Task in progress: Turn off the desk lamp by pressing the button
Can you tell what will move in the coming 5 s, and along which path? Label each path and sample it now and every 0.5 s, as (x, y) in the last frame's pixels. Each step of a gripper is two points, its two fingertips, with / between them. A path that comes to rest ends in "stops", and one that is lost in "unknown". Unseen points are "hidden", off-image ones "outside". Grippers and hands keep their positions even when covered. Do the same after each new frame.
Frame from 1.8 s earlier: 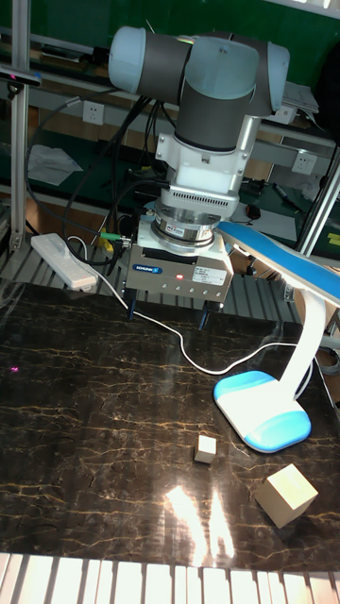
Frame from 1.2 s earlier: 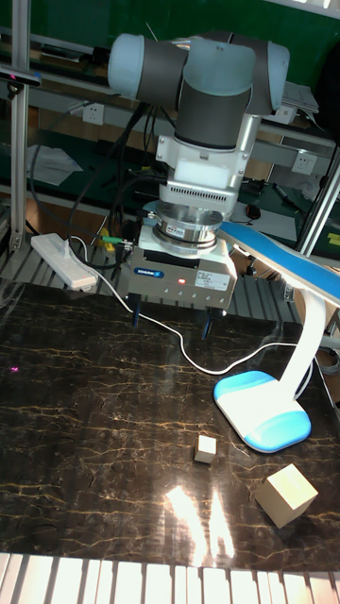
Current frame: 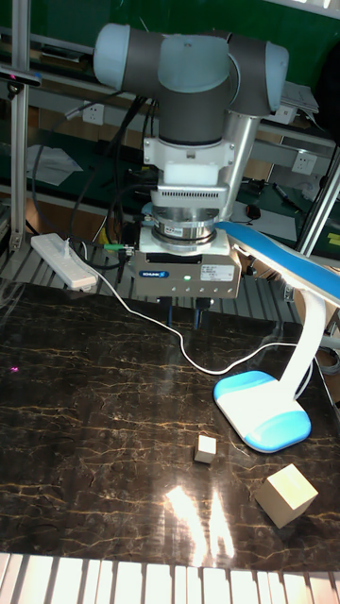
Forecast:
robot gripper: (169, 327)/(197, 329) (187, 321)/(199, 321) (188, 320)/(195, 319) (182, 323)/(189, 323) (183, 331)/(189, 331) (184, 337)/(190, 337) (185, 339)/(190, 339) (182, 338)/(188, 338) (174, 335)/(181, 335) (196, 332)/(202, 331) (228, 323)/(234, 322)

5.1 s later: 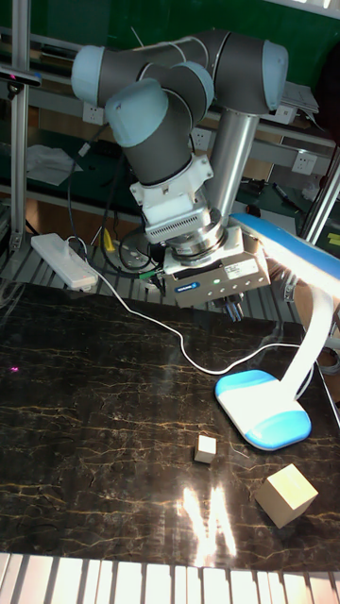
robot gripper: (234, 322)/(240, 320) (213, 326)/(219, 325) (194, 329)/(201, 329) (192, 330)/(198, 329) (192, 341)/(199, 341) (202, 361)/(208, 361) (210, 377)/(216, 376) (216, 390)/(222, 388) (215, 379)/(220, 378) (207, 381)/(212, 380) (201, 382)/(207, 381)

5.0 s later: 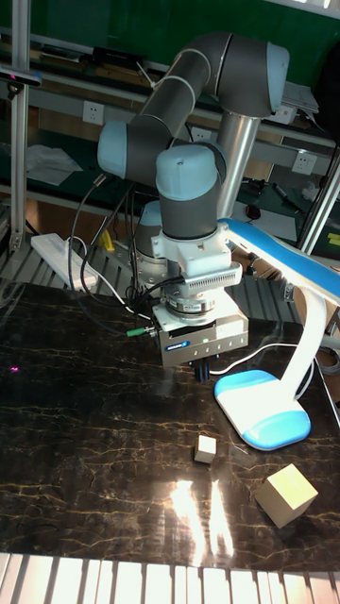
robot gripper: (201, 382)/(207, 381) (196, 382)/(202, 382) (196, 382)/(202, 381) (211, 377)/(217, 376) (227, 372)/(232, 371) (231, 380)/(237, 378) (232, 391)/(238, 389) (235, 394)/(241, 392) (233, 396)/(240, 395) (230, 397)/(237, 395) (226, 396)/(232, 395)

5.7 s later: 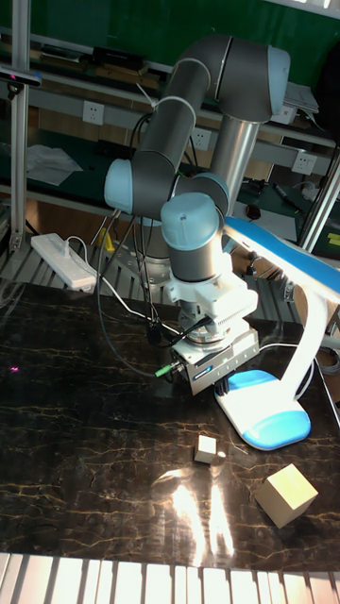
blue and white desk lamp: (283, 344) (283, 344) (284, 344) (286, 343) (288, 341) (289, 340) (289, 338) stops
robot gripper: (221, 395)/(226, 393) (224, 396)/(229, 394) (226, 397)/(232, 395) (232, 401)/(238, 398) (238, 405)/(244, 402) (241, 409)/(247, 406) (243, 412)/(248, 410) (243, 408)/(248, 406) (242, 402)/(248, 400) (242, 396)/(248, 394) (239, 393)/(245, 391)

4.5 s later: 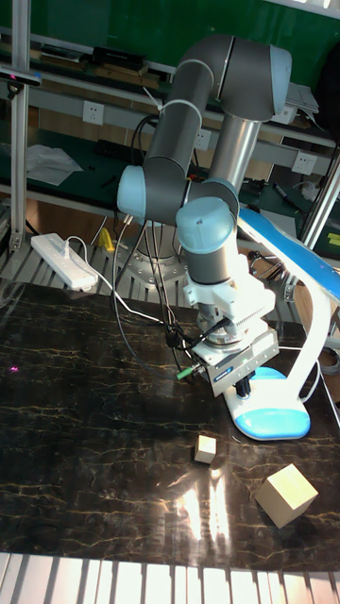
robot gripper: (242, 396)/(248, 394) (239, 393)/(245, 391) (235, 395)/(241, 393) (231, 400)/(236, 398) (232, 398)/(238, 396) (234, 396)/(240, 395) (233, 396)/(239, 395) (228, 398)/(234, 396) (223, 399)/(229, 398) (222, 393)/(227, 392) (221, 385)/(227, 384)

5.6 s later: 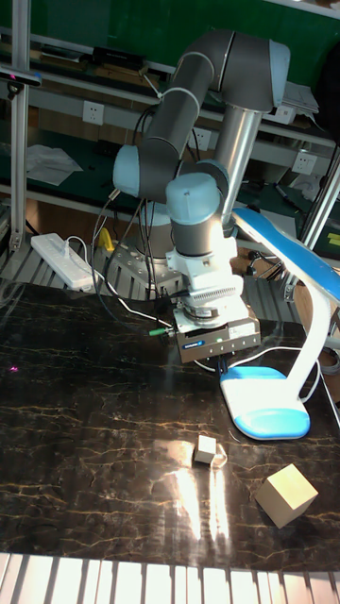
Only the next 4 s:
robot gripper: (220, 375)/(226, 374) (227, 379)/(233, 378) (234, 384)/(240, 382) (238, 386)/(244, 384) (242, 387)/(248, 385) (242, 389)/(251, 386) (241, 389)/(253, 386) (239, 391)/(256, 386) (239, 393)/(264, 386)

